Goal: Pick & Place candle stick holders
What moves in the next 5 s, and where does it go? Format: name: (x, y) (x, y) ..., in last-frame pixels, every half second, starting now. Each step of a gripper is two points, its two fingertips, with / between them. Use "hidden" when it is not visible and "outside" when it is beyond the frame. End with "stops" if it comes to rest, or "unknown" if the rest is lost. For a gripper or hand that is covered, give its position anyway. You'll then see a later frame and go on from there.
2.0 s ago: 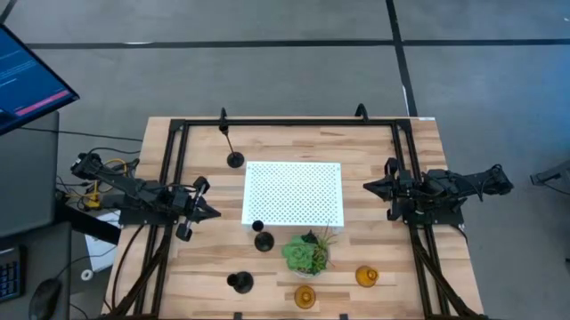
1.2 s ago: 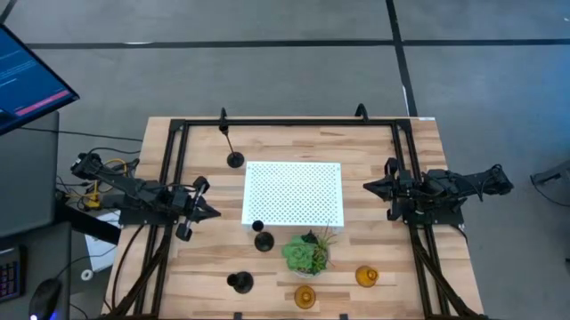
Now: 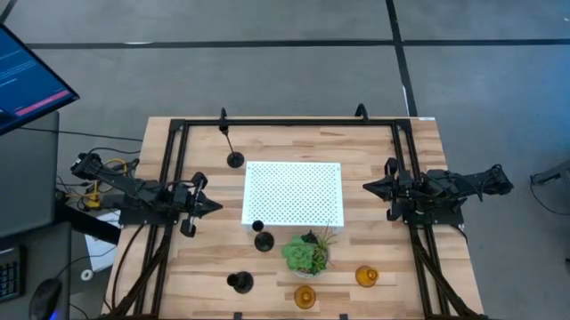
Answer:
tall black candlestick holder: (232, 148) (232, 148) (232, 148) (232, 148) (232, 148) (232, 148) (232, 148) (232, 148) (232, 148) (235, 146) (247, 137)
robot's left gripper: (222, 206)/(222, 206) (222, 206)/(222, 206) (222, 181)/(222, 181) (214, 165)/(214, 165) (210, 153)/(217, 158) (217, 141)/(227, 148) (222, 135)/(231, 141) (227, 130)/(237, 136) (231, 132)/(233, 134) (236, 132)/(237, 133) (248, 115)/(249, 115)

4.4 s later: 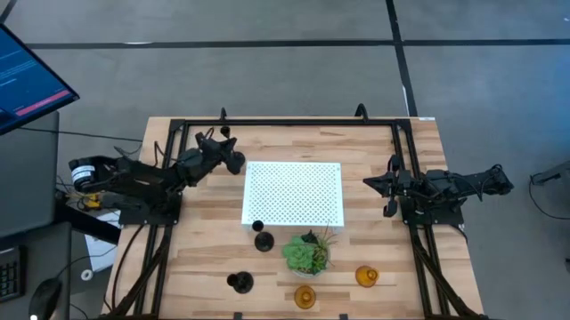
tall black candlestick holder: (232, 148) (245, 139) (257, 147) (261, 157) (265, 159) (266, 160) stops
robot's left gripper: (236, 136)/(237, 136) (244, 117)/(244, 117) (262, 138)/(262, 138) (267, 149)/(267, 149) (273, 151)/(273, 151) (273, 150)/(273, 150) (273, 150)/(273, 151) (273, 151)/(274, 152) (273, 151)/(274, 152) (270, 150)/(272, 156) (254, 146)/(257, 154)

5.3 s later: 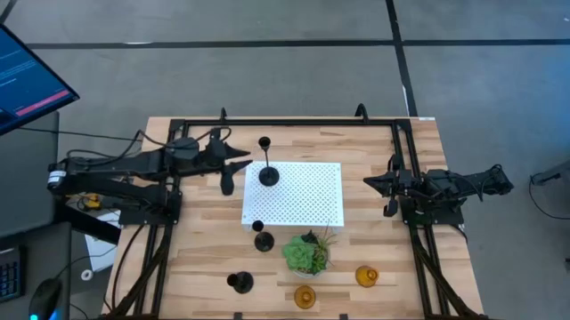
robot's left gripper: (249, 153)/(250, 160) (244, 196)/(244, 196) (240, 231)/(240, 231) (241, 242)/(241, 242) (254, 233)/(254, 233) (257, 227)/(255, 234) (266, 231)/(264, 241) (266, 233)/(266, 237) (267, 230)/(267, 231) (269, 233)/(268, 234) (271, 233)/(271, 234)

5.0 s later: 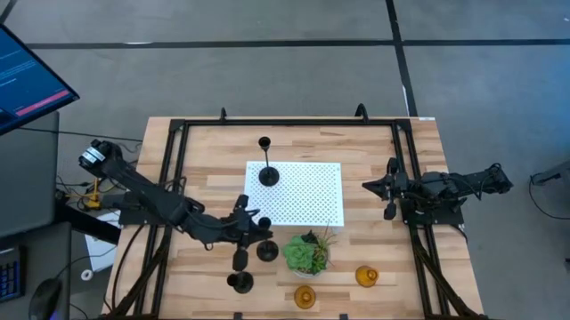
medium black candlestick holder: (266, 240) (263, 220) (259, 199) (256, 183) stops
robot's left gripper: (271, 233)/(271, 234) (270, 204)/(270, 205) (263, 175)/(263, 176) (258, 174)/(259, 175) (258, 173)/(258, 174) (261, 175)/(261, 175) (261, 175)/(262, 178) (259, 172)/(262, 179) (248, 171)/(252, 182) (234, 203)/(233, 212) (228, 242)/(228, 242)

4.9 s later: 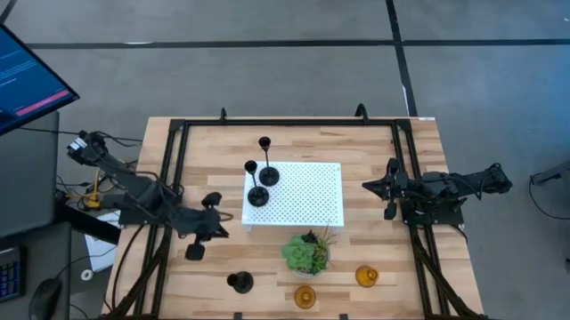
robot's left gripper: (228, 235)/(228, 236) (228, 256)/(228, 256) (226, 262)/(226, 262) (235, 265)/(232, 268) (243, 274)/(238, 281) (247, 284)/(241, 290) (251, 272)/(248, 276) (230, 286)/(230, 286) (239, 278)/(236, 280) (244, 276)/(237, 283) (246, 284)/(239, 291)

